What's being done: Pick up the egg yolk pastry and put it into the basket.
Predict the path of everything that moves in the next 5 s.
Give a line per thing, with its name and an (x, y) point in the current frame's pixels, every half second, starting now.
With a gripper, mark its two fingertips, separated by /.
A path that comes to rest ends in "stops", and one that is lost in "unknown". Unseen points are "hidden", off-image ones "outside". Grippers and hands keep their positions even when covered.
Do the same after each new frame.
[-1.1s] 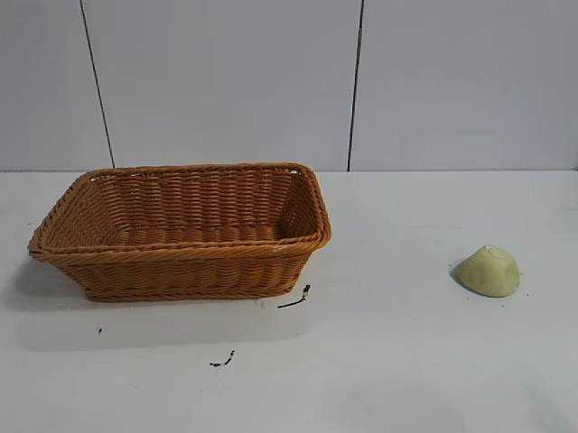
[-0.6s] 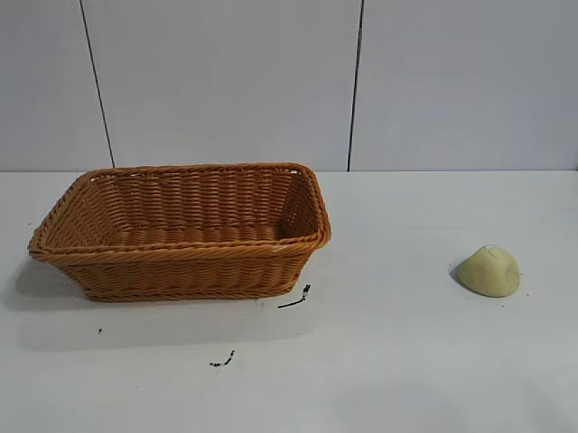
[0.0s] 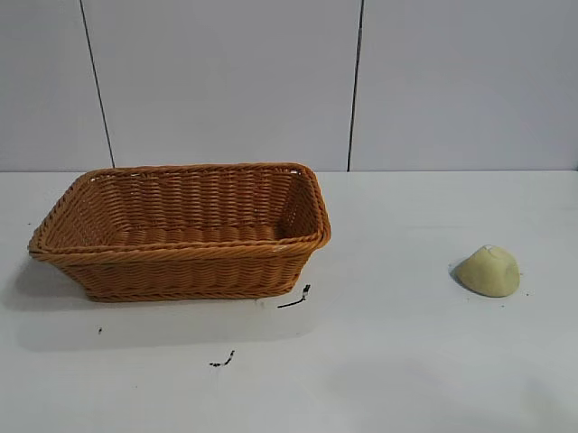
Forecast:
pale yellow egg yolk pastry: (489, 272) (489, 272) (489, 272) (489, 272) (489, 272) (489, 272) (489, 270) (490, 265) (497, 204) (477, 119) (357, 114)
black robot gripper: outside outside (532, 198)/(576, 192) (466, 224)/(550, 217) (449, 270)/(530, 264) (445, 273)/(524, 267) (466, 277)/(518, 269) (479, 272)/(514, 259) (487, 213)/(523, 197) (466, 129)/(505, 109) (348, 123)/(384, 100)

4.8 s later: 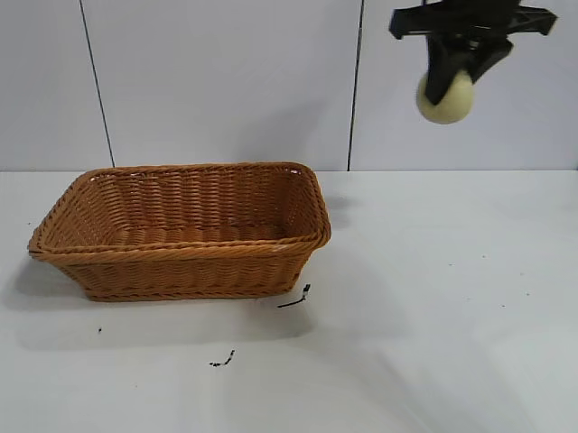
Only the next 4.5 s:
pale yellow egg yolk pastry: (444, 97) (263, 132) (201, 207) (199, 236) stops
black robot gripper: (433, 105)/(472, 84) (255, 142)/(289, 117) (193, 217)/(223, 197) (173, 238)/(232, 214) (200, 159)/(270, 141) (254, 103)/(333, 90) (354, 92)/(437, 84) (455, 81)/(542, 78) outside outside

